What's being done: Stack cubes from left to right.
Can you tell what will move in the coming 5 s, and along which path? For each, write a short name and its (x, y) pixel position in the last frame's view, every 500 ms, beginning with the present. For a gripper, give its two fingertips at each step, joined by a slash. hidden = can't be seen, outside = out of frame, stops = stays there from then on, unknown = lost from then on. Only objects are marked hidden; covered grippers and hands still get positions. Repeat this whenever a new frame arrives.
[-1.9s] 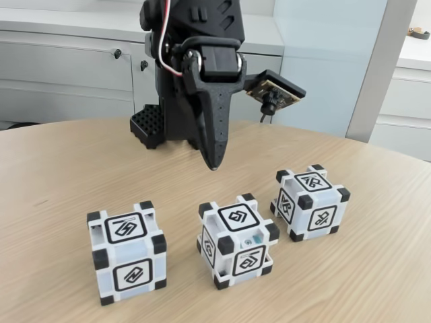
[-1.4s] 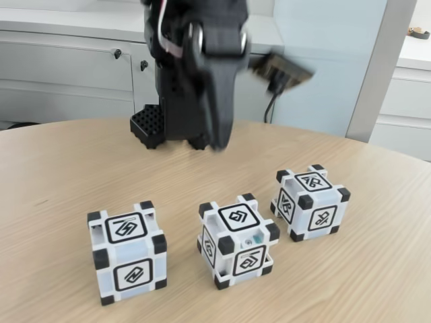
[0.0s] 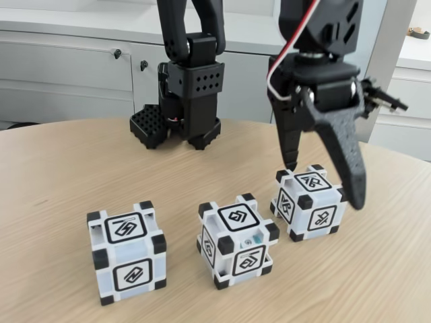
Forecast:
white and pale blue cube with black corners: (310, 203) (288, 184) (266, 166) (244, 147) (172, 164) (108, 157) (96, 193) (106, 201) (123, 180) (118, 162) (101, 172)
black robot gripper: (291, 169)/(358, 208) (270, 161)/(320, 194) (248, 153)/(282, 179) (227, 145)/(243, 165) (165, 164)/(157, 190) (104, 155)/(80, 180) (94, 192)/(65, 228) (101, 205)/(82, 240) (113, 186)/(108, 218) (109, 166)/(99, 194) (97, 172)/(77, 203)

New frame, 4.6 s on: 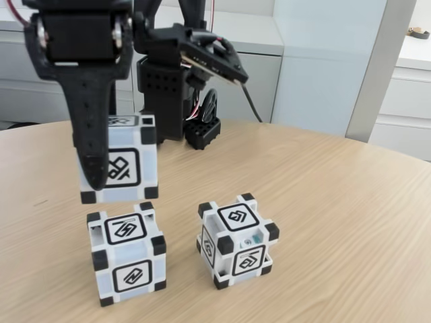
white and pale blue cube with black corners: (116, 158) (101, 176) (102, 198) (101, 211) stops
white cube with exposed teal interior: (238, 240) (238, 240) (238, 240) (238, 240) (238, 240) (247, 223) (259, 201) (270, 180) (222, 135) (159, 85) (114, 77)
black robot gripper: (108, 161)/(97, 190) (97, 177)/(77, 209) (98, 199)/(78, 236) (97, 201)/(76, 245) (198, 112)/(157, 140) (226, 112)/(205, 135) (230, 139)/(238, 161) (234, 166)/(271, 187) (194, 129)/(215, 146) (142, 77)/(137, 89) (104, 69)/(84, 82)

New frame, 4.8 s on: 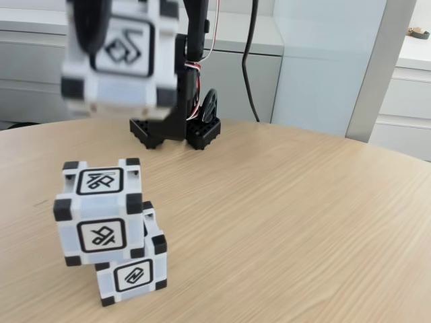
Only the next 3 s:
white cube with exposed teal interior: (121, 55) (104, 109) (84, 135) (74, 145) (72, 152) stops
black robot gripper: (111, 46)/(90, 55) (94, 104)/(74, 121) (75, 132)/(52, 153) (68, 133)/(50, 163) (66, 91)/(48, 101) outside (218, 156)/(223, 155)

